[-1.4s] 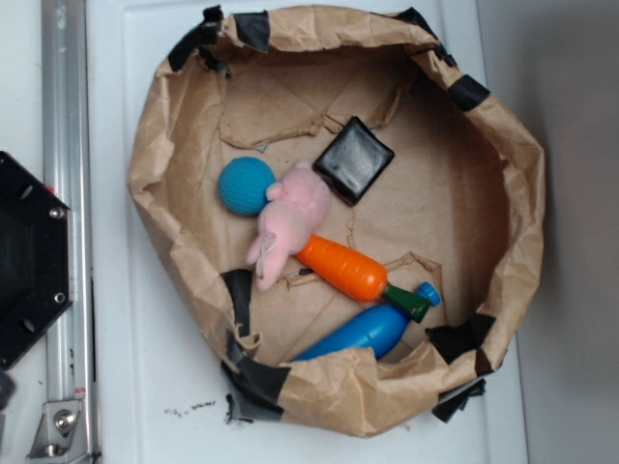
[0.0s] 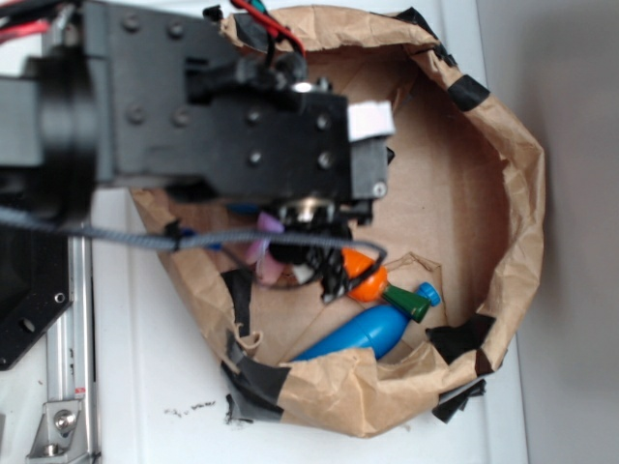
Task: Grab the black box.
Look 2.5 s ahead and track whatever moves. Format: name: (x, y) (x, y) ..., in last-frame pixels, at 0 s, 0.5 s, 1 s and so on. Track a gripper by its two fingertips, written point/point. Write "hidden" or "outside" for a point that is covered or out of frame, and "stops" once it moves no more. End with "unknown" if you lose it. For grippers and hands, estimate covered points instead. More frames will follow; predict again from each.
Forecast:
orange toy carrot: (354, 274) (356, 272) (357, 270) (353, 275) (344, 284) (338, 292)
black robot gripper: (282, 249)/(278, 155) (329, 246)/(309, 153) (376, 242)/(340, 151) (373, 256)/(338, 159) (337, 282)/(312, 174) (308, 303)/(292, 187)

